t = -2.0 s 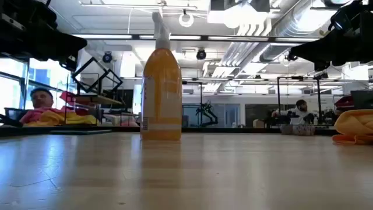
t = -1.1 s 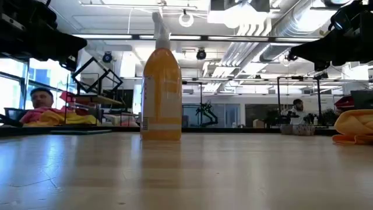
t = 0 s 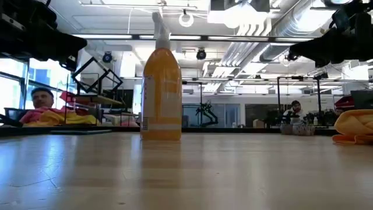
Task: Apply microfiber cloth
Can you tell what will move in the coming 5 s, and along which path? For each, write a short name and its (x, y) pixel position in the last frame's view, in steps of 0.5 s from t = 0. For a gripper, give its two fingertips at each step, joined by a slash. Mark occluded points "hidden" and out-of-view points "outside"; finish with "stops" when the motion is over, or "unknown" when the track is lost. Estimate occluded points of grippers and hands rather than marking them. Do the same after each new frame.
orange spray bottle: (161, 83) (161, 83) (161, 83) (161, 83) (161, 83) (173, 93) (178, 97) (181, 98) stops
smartphone in teal case: (80, 132) (80, 132) (80, 132) (80, 132) (80, 132) (80, 132) (82, 132) (84, 132) (86, 133) (86, 138) (86, 143)
left gripper: (87, 41)/(85, 45) (87, 41)/(85, 45) (87, 41)/(85, 45) (90, 29)/(88, 33) (82, 69)/(79, 71) (75, 94)/(76, 93) (77, 107)/(81, 105) (82, 119)/(88, 117) (83, 130)/(90, 127) (70, 134)/(77, 130) (58, 139)/(63, 133)
right gripper: (290, 49)/(291, 52) (297, 6)/(299, 9) (268, 8)/(271, 12) (219, 40)/(221, 35) (150, 86)/(157, 86) (170, 108)/(170, 95) (173, 97)/(174, 88) (167, 80)/(171, 80) (157, 72)/(163, 76) (130, 100)/(136, 93) (104, 128)/(108, 109)

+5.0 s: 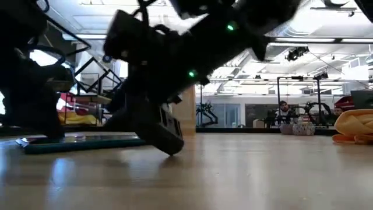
smartphone in teal case: (86, 143) (105, 145) (142, 149) (150, 152) (141, 126) (140, 83) (112, 28) (102, 22) (96, 13) hidden hidden
left gripper: (58, 139)/(63, 133) (66, 141)/(70, 136) (75, 136)/(93, 129) (128, 144)/(143, 135) (105, 139)/(125, 130) (94, 105)/(111, 92) (73, 54)/(93, 38) (121, 43)/(105, 20) (108, 17)/(106, 7) outside outside
right gripper: (104, 128)/(108, 109) (138, 141)/(128, 125) (184, 145)/(168, 130) (219, 154)/(202, 134) (174, 142)/(175, 117) (164, 84)/(165, 66) (138, 32)/(139, 13) (132, 29)/(134, 12) (132, 9)/(146, 3) outside outside

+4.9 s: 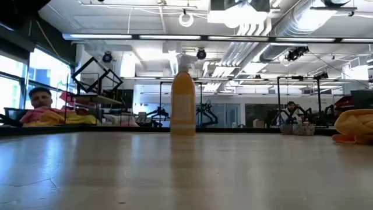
smartphone in teal case: hidden hidden hidden hidden (124, 0) (125, 0) (126, 0) (126, 0) (127, 1) (124, 25) (121, 54)
right gripper: outside outside outside outside (144, 0)/(148, 0) (143, 1)/(147, 0) (142, 2)/(146, 0) (145, 2)/(149, 0) outside (205, 10)/(194, 4) (184, 50)/(188, 47)

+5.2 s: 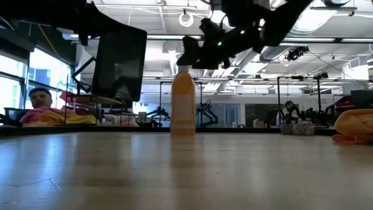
orange spray bottle: (183, 99) (182, 96) (182, 93) (186, 57) (167, 53) (156, 63) (155, 64) (155, 66) (154, 67) (152, 66) (157, 67)
smartphone in teal case: (119, 64) (119, 61) (119, 58) (122, 47) (139, 27) (148, 25) (149, 27) (149, 29) (149, 31) (153, 21) (159, 17)
left gripper: (139, 31)/(134, 36) (137, 27)/(133, 33) (136, 24)/(132, 29) (137, 12)/(134, 18) (147, 0)/(143, 3) outside outside outside (155, 0)/(152, 3) outside outside
right gripper: (177, 64)/(185, 63) (173, 63)/(183, 62) (169, 63)/(181, 61) (168, 9)/(182, 9) outside outside outside outside (147, 1)/(162, 5) (144, 1)/(160, 6) (144, 5)/(160, 9)

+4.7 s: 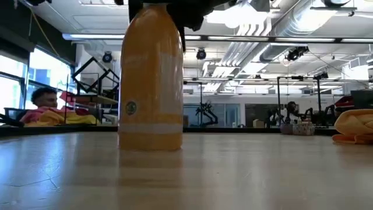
orange spray bottle: (152, 65) (162, 69) (157, 66) (154, 63) (152, 56) (152, 57) (151, 59) (149, 60) (148, 61) (149, 62) (150, 64)
smartphone in teal case: (156, 13) (161, 21) (160, 12) (154, 9) (146, 23) (143, 29) (143, 29) (142, 33) (140, 36) (134, 42) (129, 48)
left gripper: outside outside outside outside (149, 15)/(146, 22) (147, 12)/(144, 19) (144, 14)/(141, 21) (143, 19)/(140, 26) (142, 22)/(139, 29) (141, 27)/(137, 34) (139, 32)/(136, 39)
right gripper: (143, 0)/(160, 5) (145, 8)/(160, 12) (143, 4)/(160, 9) (144, 1)/(160, 3) (143, 0)/(160, 0) (142, 0)/(159, 0) (140, 0)/(158, 0) (139, 0)/(157, 0) (140, 0)/(157, 0) (142, 0)/(158, 1) (145, 0)/(160, 2)

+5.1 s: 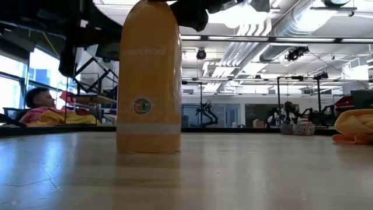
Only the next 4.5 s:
orange spray bottle: (150, 64) (150, 64) (151, 62) (158, 56) (164, 51) (193, 55) (242, 69) (261, 78) (258, 83) (255, 88)
smartphone in teal case: (128, 50) (129, 50) (129, 50) (123, 49) (118, 47) (116, 45) (117, 42) (120, 38) (123, 32) (127, 27)
left gripper: (139, 33)/(135, 40) (139, 34)/(136, 42) (139, 34)/(135, 41) (135, 29)/(131, 36) (131, 24)/(127, 30) (128, 16)/(124, 23) (127, 6)/(123, 12) outside outside outside
right gripper: (146, 0)/(160, 2) (146, 0)/(144, 4) (147, 0)/(134, 4) (151, 0)/(148, 3) (155, 0)/(163, 1) (181, 4)/(196, 5) (221, 24)/(239, 25) (260, 53)/(276, 54) (298, 81)/(311, 82) (336, 110)/(346, 110)

